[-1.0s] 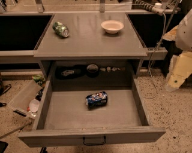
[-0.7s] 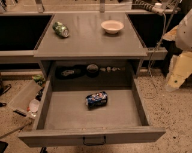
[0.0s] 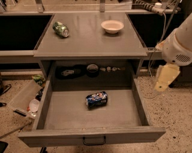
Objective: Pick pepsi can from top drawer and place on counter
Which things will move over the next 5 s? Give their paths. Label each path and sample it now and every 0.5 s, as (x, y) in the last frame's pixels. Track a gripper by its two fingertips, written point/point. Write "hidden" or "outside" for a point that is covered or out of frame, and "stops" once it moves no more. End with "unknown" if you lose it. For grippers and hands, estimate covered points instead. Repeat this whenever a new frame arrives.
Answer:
robot gripper: (157, 93)/(156, 47) (140, 95)/(140, 54) (134, 95)/(134, 57) (128, 100)/(127, 62) (112, 110)/(109, 74) (97, 115)/(94, 80) (96, 115)/(93, 81) (94, 116)/(91, 84) (94, 116)/(92, 86) (92, 111)/(91, 92) (92, 107)/(91, 93)

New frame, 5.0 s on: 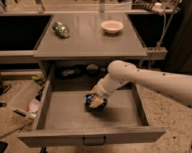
blue pepsi can: (96, 101) (91, 86) (83, 67) (82, 59) (82, 52) (88, 46) (94, 39) (99, 37) (98, 42) stops
robot gripper: (92, 107)/(91, 93) (86, 92)/(85, 78) (77, 74)/(76, 59) (77, 67)/(75, 51) (77, 59)/(75, 44) (84, 53)/(82, 39) (90, 46)/(90, 34) (94, 43)/(95, 32) (94, 48)/(95, 36) stops

